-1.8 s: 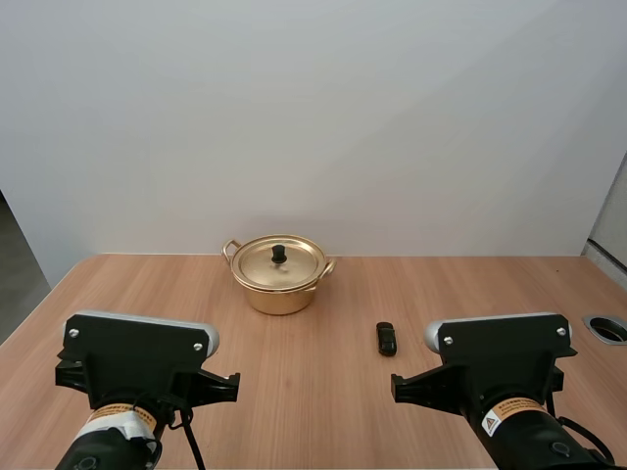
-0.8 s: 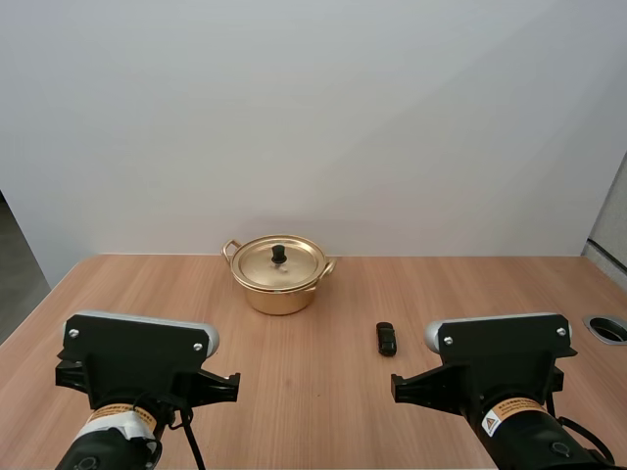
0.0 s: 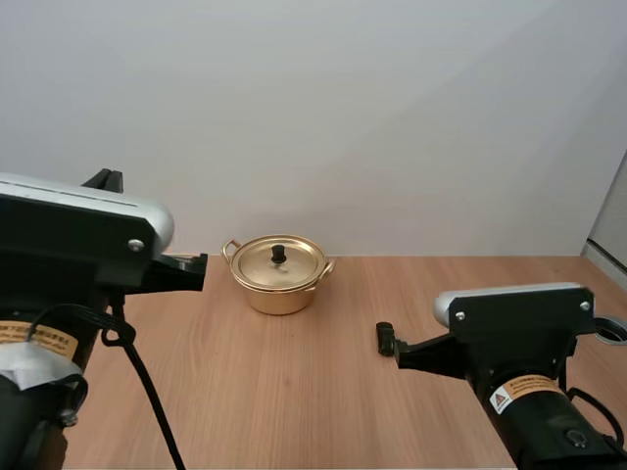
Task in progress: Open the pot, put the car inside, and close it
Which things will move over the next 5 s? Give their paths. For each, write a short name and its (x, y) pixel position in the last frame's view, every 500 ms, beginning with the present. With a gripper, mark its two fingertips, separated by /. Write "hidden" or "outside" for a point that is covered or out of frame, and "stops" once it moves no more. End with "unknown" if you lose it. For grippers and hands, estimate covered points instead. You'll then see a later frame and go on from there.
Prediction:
gold pot lid with black knob: (279, 262) (279, 262) (279, 262) (279, 262) (279, 262) (279, 262) (266, 225) (235, 131) (203, 37) (185, 1) (183, 1)
robot's left gripper: (106, 180)/(106, 180) (183, 247)/(183, 247) (226, 175)/(228, 176) (233, 185)/(272, 193) (251, 232)/(282, 236) (270, 246)/(300, 253) (276, 249)/(289, 253) (275, 171)/(290, 174) outside outside outside
robot's right gripper: (458, 300)/(458, 300) (512, 208)/(512, 208) (491, 299)/(491, 299) (467, 294)/(467, 294) (471, 294)/(471, 294) (473, 294)/(473, 294) (474, 294)/(474, 294) (452, 305)/(452, 305) (401, 311)/(439, 302) (388, 324)/(422, 319) (380, 326)/(410, 320)

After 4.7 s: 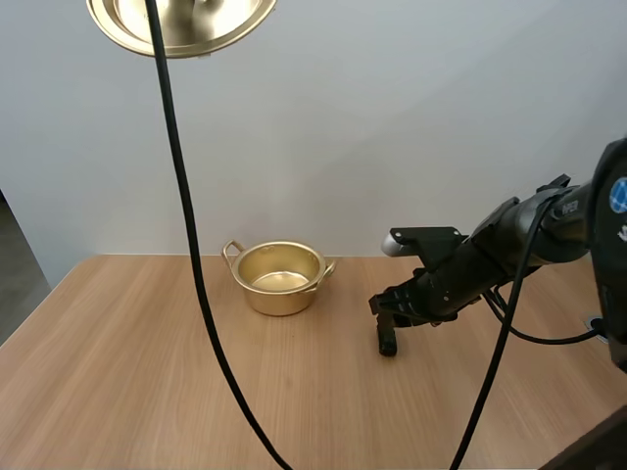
gold pot lid with black knob: (182, 1) (183, 1) (184, 0) (191, 0) (199, 0) (195, 0) (210, 42) (249, 167) (271, 244) (274, 261) (275, 262)
black toy car: (386, 339) (386, 339) (386, 339) (374, 288) (317, 224) (278, 259) (274, 281) (274, 281) hidden hidden hidden
robot's left gripper: outside outside outside outside outside outside (183, 19)/(210, 25) (248, 167)/(264, 170) (269, 231)/(282, 235) (272, 244)/(284, 248) (269, 209)/(303, 218)
robot's right gripper: (382, 324)/(415, 320) (370, 331)/(399, 324) (371, 339)/(400, 331) (378, 283)/(396, 278) (286, 213)/(302, 205) (265, 271)/(287, 260) (329, 211)/(329, 211) (421, 230)/(421, 230) (452, 184)/(452, 184) stops

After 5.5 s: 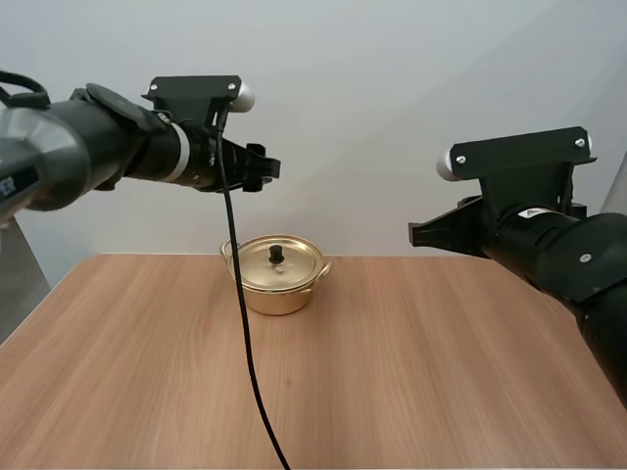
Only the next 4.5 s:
robot's left gripper: (225, 166)/(272, 171) (171, 216)/(229, 218) (149, 284)/(212, 292) (177, 330)/(238, 336) (209, 333)/(211, 333) (209, 333)/(211, 333) (190, 335)/(191, 335) (195, 332)/(196, 332) stops
robot's right gripper: (467, 209)/(467, 209) (432, 210)/(432, 210) (438, 217)/(438, 217) (433, 228)/(433, 228) (405, 314)/(405, 314) (439, 345)/(439, 345) (466, 324)/(466, 324) (461, 347)/(461, 347) stops

